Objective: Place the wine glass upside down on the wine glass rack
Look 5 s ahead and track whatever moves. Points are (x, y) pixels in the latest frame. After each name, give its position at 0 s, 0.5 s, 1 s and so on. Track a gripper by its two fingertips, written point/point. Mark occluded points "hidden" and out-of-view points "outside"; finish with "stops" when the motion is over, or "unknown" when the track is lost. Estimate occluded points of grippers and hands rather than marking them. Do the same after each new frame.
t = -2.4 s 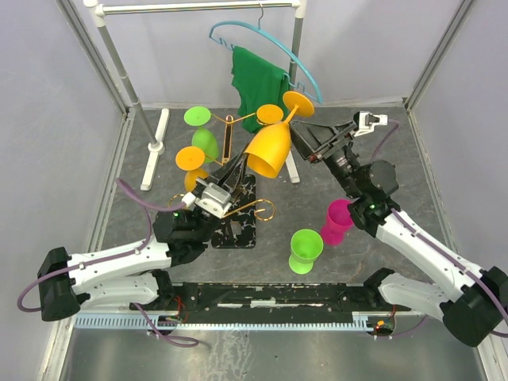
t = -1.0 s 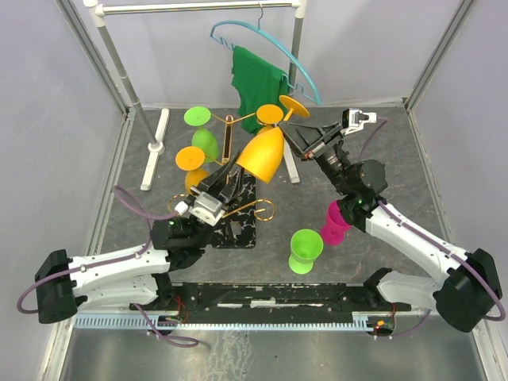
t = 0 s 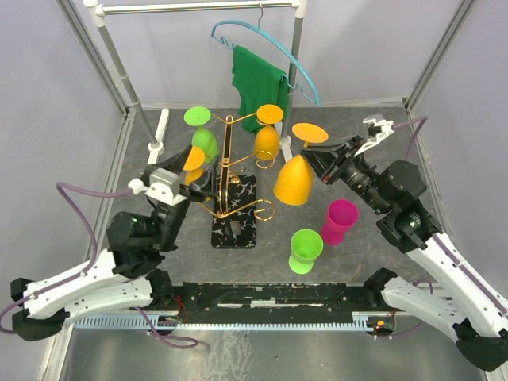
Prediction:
orange wine glass: (298, 167) (290, 192) (276, 189) (266, 190) (258, 185) (255, 183) (254, 175) (266, 167) (268, 173) stops
robot's left gripper: (195, 145)/(221, 155) (187, 146)/(213, 154) (188, 149)/(215, 156) (181, 151)/(208, 157) (182, 152)/(209, 158) (181, 152)/(209, 158) (181, 152)/(209, 158) (186, 152)/(214, 158) (187, 152)/(215, 158) (181, 152)/(210, 158) (175, 153)/(205, 158)
robot's right gripper: (301, 148)/(302, 147) (287, 180)/(289, 179) (273, 180)/(274, 178) (260, 187)/(261, 186) (257, 178)/(258, 176) (251, 177)/(252, 175) (252, 168)/(253, 167) (266, 160)/(268, 159) (265, 168)/(267, 166) (262, 172)/(265, 169) (270, 186)/(279, 177)

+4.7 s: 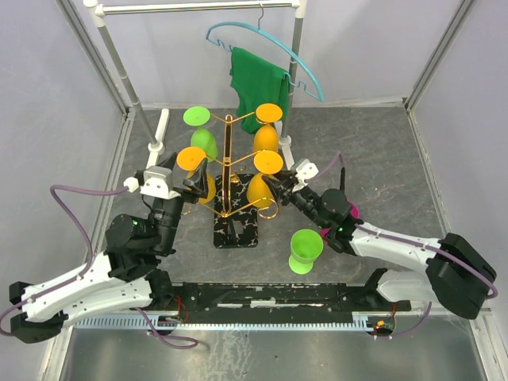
pink wine glass: (339, 221) (339, 221) (339, 221) (339, 221) (339, 221) (339, 221) (338, 220) (336, 219) (331, 196) (311, 175) (287, 158)
robot's left gripper: (180, 152)/(208, 157) (175, 152)/(205, 158) (187, 145)/(218, 154) (219, 136)/(253, 154) (285, 143)/(311, 170) (320, 178)/(336, 205) (329, 184)/(346, 207) (329, 198)/(335, 206) (334, 189)/(334, 189) (284, 152)/(284, 152) (268, 152)/(268, 152)
robot's right gripper: (262, 177)/(268, 171) (280, 190)/(292, 179) (308, 198)/(323, 187) (344, 185)/(371, 180) (377, 189)/(410, 191) (400, 199)/(433, 206) (404, 202)/(437, 208) (407, 203)/(437, 209) (397, 200)/(426, 205) (358, 180)/(387, 184) (316, 160)/(331, 162)

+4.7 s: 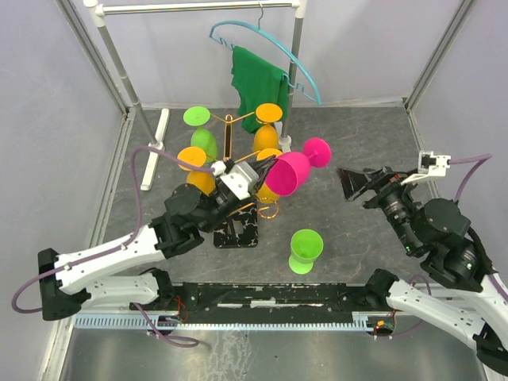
pink wine glass: (294, 168) (280, 148) (274, 145) (272, 148) (269, 148) (267, 148) (266, 150) (275, 156) (288, 171) (289, 196) (289, 221)
robot's left gripper: (277, 156)/(277, 156) (258, 148)/(258, 148) (251, 149)/(251, 149) (249, 151)/(249, 151) (246, 152)/(246, 152) (243, 152)/(243, 152) (239, 153)/(245, 156) (233, 153)/(256, 171) (220, 162)/(244, 183) (211, 145)/(238, 164) (206, 137)/(236, 152)
robot's right gripper: (336, 167)/(360, 167) (311, 154)/(318, 160) (288, 138)/(286, 147) (287, 128)/(282, 135) (279, 128)/(276, 132) (277, 126)/(274, 128) (280, 126)/(280, 126) (291, 131)/(291, 131) (311, 142)/(312, 142) (295, 197)/(295, 197) (281, 214)/(282, 213)

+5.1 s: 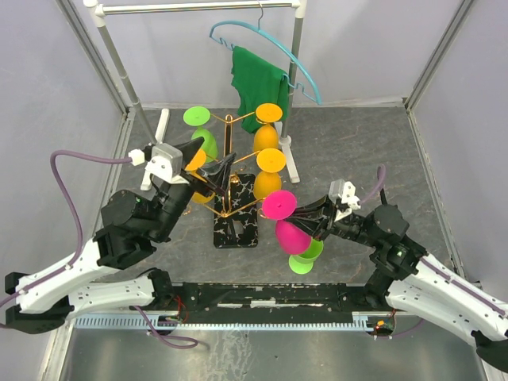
pink wine glass: (289, 224) (282, 234) (274, 236) (270, 237) (268, 237) (262, 229) (267, 222) (272, 216) (274, 221) (278, 229) (269, 221)
robot's right gripper: (281, 215)/(281, 214) (278, 225)/(278, 224) (268, 228)/(268, 227) (266, 230)/(266, 229) (263, 229)/(263, 228) (260, 222)/(260, 222) (262, 209)/(262, 208) (273, 208)/(273, 208) (272, 216)/(272, 215) (276, 228)/(278, 223) (282, 241)/(288, 226)

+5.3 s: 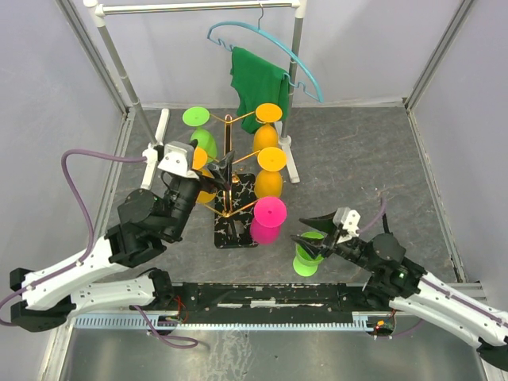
green wine glass: (310, 253) (310, 253) (310, 253) (310, 253) (310, 253) (310, 253) (310, 253) (310, 253) (310, 253) (310, 253) (312, 239)
robot's left gripper: (200, 140)/(234, 150) (202, 139)/(238, 152) (235, 131)/(268, 152) (265, 136)/(293, 163) (280, 156)/(303, 183) (282, 166)/(304, 193) (295, 184)/(313, 213) (311, 215)/(325, 247) (312, 234)/(324, 264) (316, 239)/(325, 261) (325, 250)/(325, 250)
robot's right gripper: (289, 236)/(297, 220) (312, 221)/(327, 210) (336, 206)/(360, 201) (356, 207)/(384, 208) (354, 207)/(385, 212) (340, 208)/(371, 208) (353, 195)/(384, 197) (367, 195)/(396, 202) stops

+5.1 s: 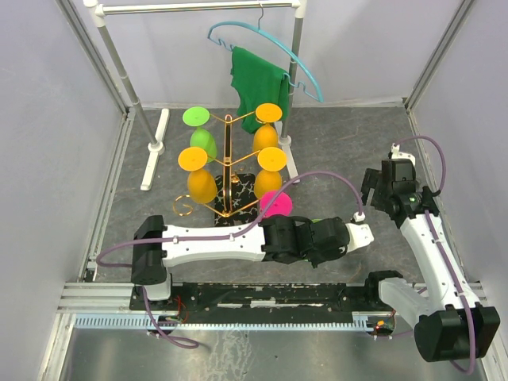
green wine glass: (313, 237) (308, 212) (293, 165) (284, 130) (281, 121) (299, 130) (316, 135) (321, 136) (318, 141) (317, 141) (331, 141)
robot's left gripper: (326, 249)/(326, 249) (322, 234)/(322, 234) (276, 171)/(276, 171) (303, 156)/(303, 156) (293, 148)/(293, 148) (306, 160)/(306, 160) (322, 166)/(322, 166) (327, 167)/(327, 167) (323, 164)/(334, 174) (296, 165)/(319, 186) (293, 137)/(316, 160)
robot's right gripper: (366, 198)/(395, 205) (365, 198)/(394, 205) (362, 193)/(391, 199) (351, 157)/(373, 161) (355, 130)/(353, 138) (367, 116)/(356, 121) (341, 114)/(333, 122) (331, 115)/(327, 118) (330, 113)/(330, 113) (331, 111)/(331, 111) (343, 110)/(344, 110)

